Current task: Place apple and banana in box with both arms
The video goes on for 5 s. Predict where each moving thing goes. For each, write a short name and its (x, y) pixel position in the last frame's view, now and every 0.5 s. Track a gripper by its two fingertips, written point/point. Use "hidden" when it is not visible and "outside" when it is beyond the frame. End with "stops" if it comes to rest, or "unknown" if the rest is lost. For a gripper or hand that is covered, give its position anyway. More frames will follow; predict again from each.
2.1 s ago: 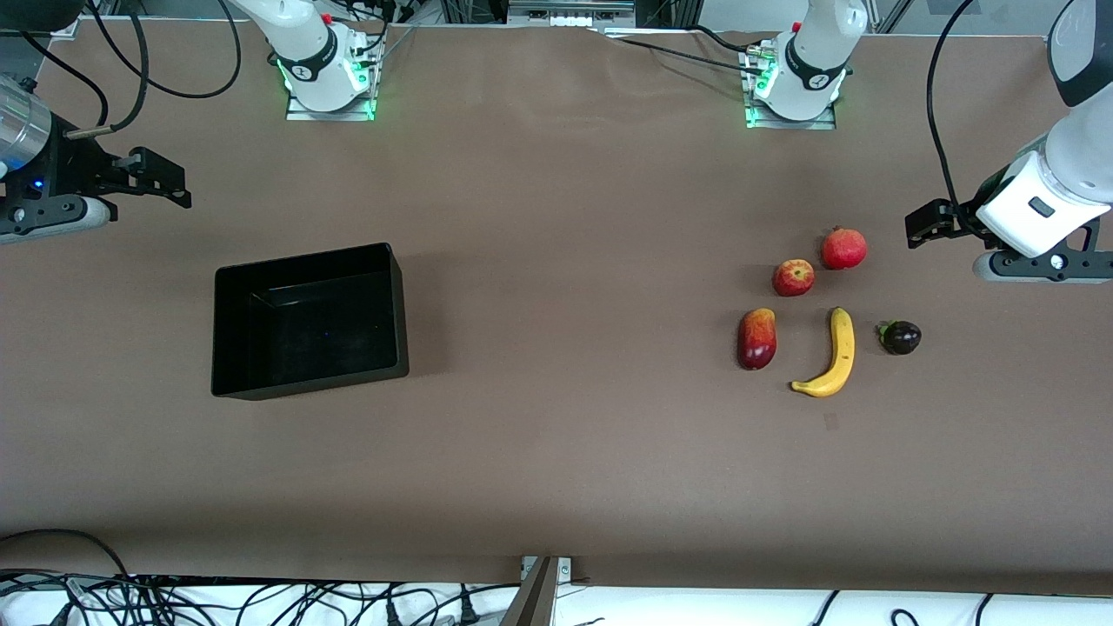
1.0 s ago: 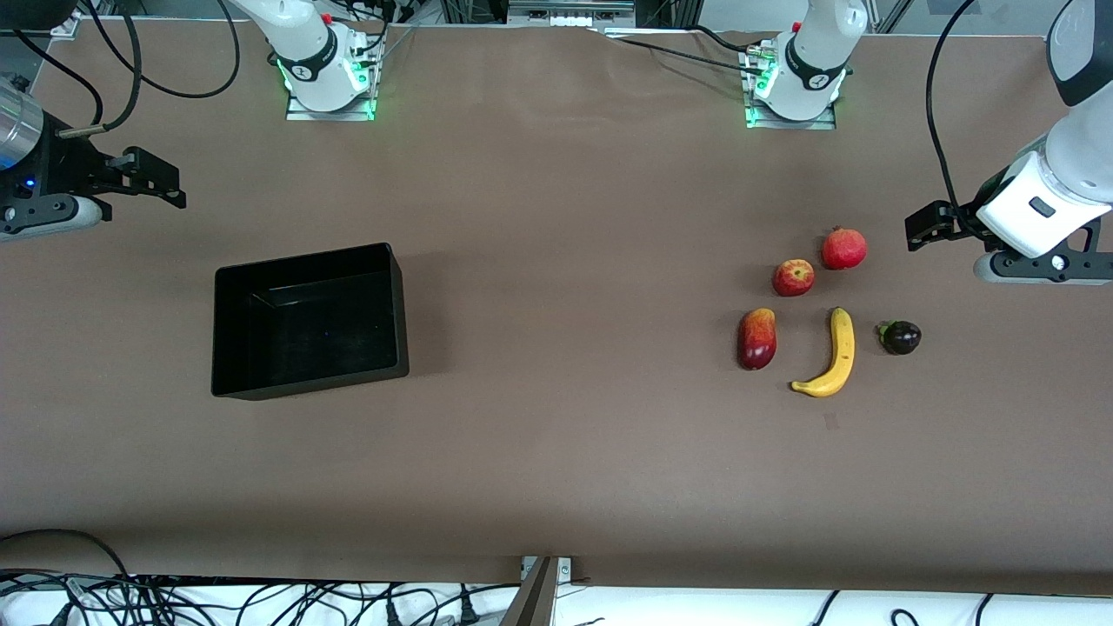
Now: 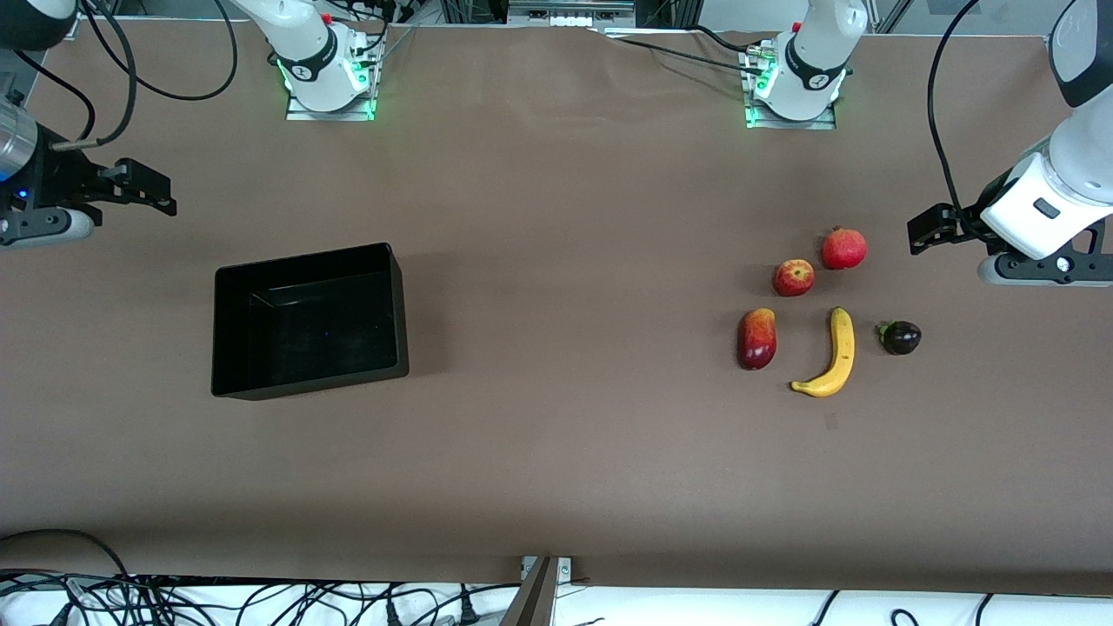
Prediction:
black box: (310, 322) (310, 322) (310, 322) (310, 322) (310, 337) (398, 347) (538, 344) (616, 332) (657, 319) stops
robot's left gripper: (915, 248)/(984, 248) (913, 248)/(983, 249) (912, 248)/(981, 249) (911, 248)/(980, 249) (912, 248)/(981, 249) (912, 248)/(981, 249) (912, 248)/(981, 249) (912, 248)/(981, 248) (915, 245)/(983, 245) (879, 224)/(943, 227) (819, 266)/(871, 271)
robot's right gripper: (104, 220)/(172, 211) (143, 280)/(202, 276) (190, 320)/(240, 318) (213, 314)/(244, 314) (230, 318)/(233, 317) (311, 326)/(313, 326) (456, 307)/(459, 308) (542, 306)/(545, 306) (571, 293)/(573, 293) (574, 295)/(576, 295) (567, 299)/(592, 298)

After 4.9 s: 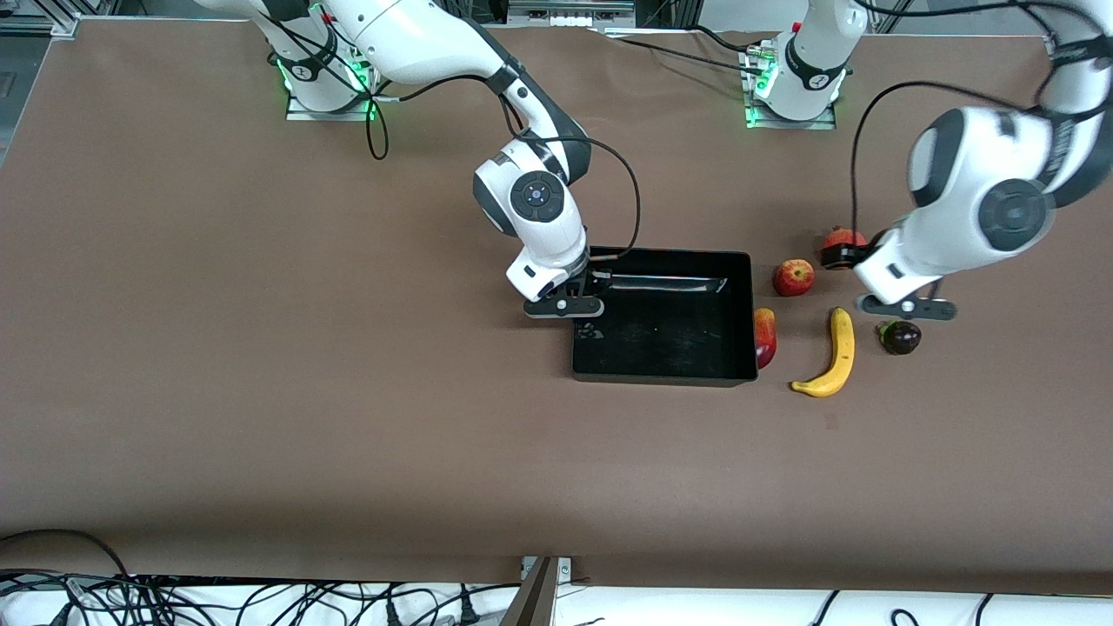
small red apple: (793, 277) (793, 277) hidden (812, 282) hidden hidden hidden hidden (710, 287) stops
yellow banana: (835, 356) (835, 356) (835, 356) (835, 356) (835, 356) (835, 356) (835, 356) (835, 356) (835, 356) (796, 345) (754, 332)
robot's left gripper: (829, 264)/(882, 268) (777, 266)/(823, 272) (766, 280)/(805, 285) (784, 285)/(816, 290) (732, 283)/(768, 281) (689, 293)/(720, 291) (688, 299)/(735, 294) (828, 336)/(883, 344) (830, 370)/(873, 388) (836, 373)/(853, 380) (827, 364)/(848, 372)
robot's right gripper: (569, 299)/(589, 298) (528, 306)/(578, 307) (386, 294)/(447, 296) (228, 232)/(293, 227) (146, 212)/(213, 204) (107, 214)/(174, 204) (99, 214)/(170, 204) (91, 226)/(163, 217) stops

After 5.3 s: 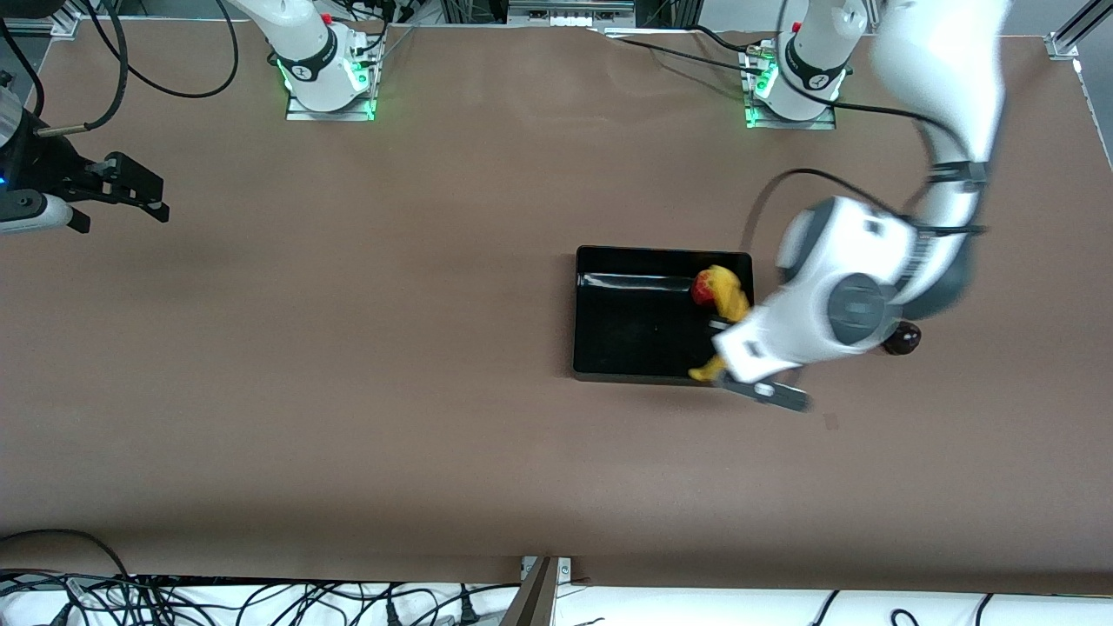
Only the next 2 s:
yellow banana: (730, 325) (645, 310) (642, 314) (639, 318) (637, 322)
robot's left gripper: (725, 340)/(745, 346) (645, 323)/(663, 326) (633, 327)/(653, 331) (677, 331)/(730, 335) (825, 266)/(891, 267)

